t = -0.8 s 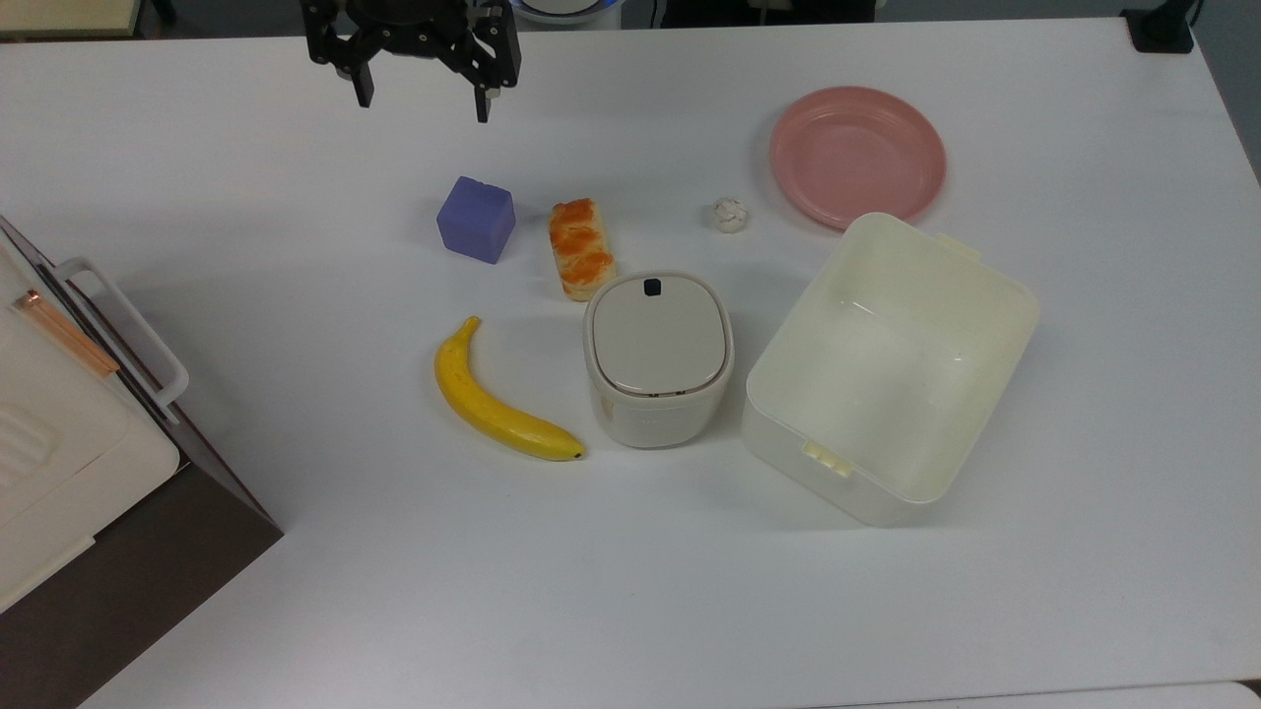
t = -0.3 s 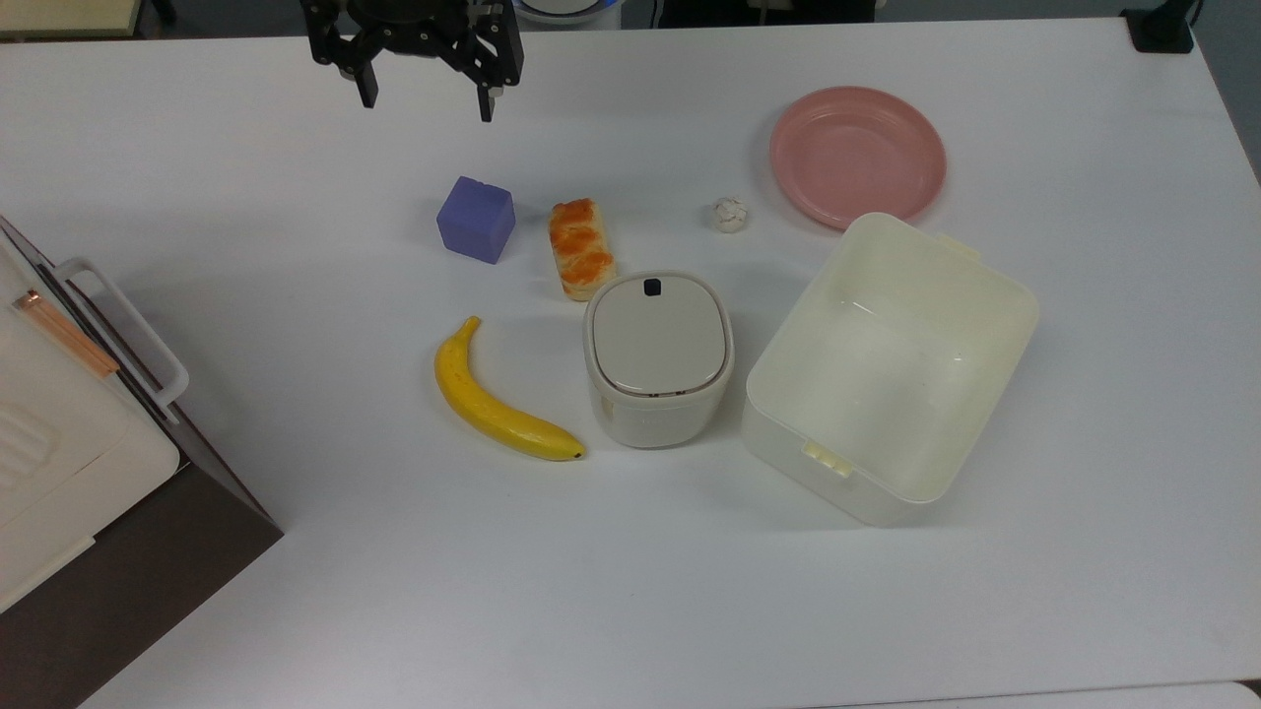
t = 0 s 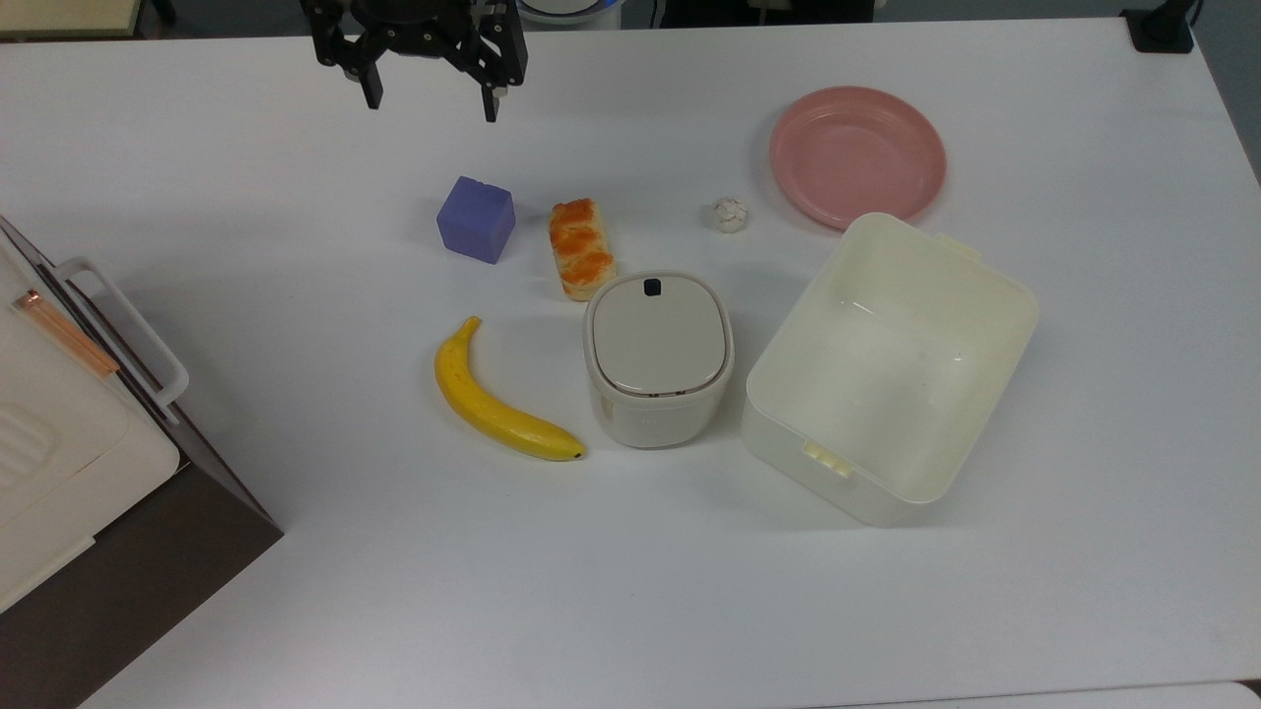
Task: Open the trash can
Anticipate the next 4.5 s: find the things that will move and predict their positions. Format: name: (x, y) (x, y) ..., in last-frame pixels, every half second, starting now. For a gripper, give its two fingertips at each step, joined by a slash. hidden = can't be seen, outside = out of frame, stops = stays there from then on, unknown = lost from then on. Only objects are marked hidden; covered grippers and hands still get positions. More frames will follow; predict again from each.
gripper: (382, 104)/(488, 116) (384, 105)/(490, 116) (387, 107)/(492, 117) (394, 112)/(496, 119) (420, 123)/(492, 122) (531, 151)/(539, 150) (621, 214)/(622, 214) (666, 282)/(667, 282) (672, 312)/(672, 311) (625, 233)/(631, 232)

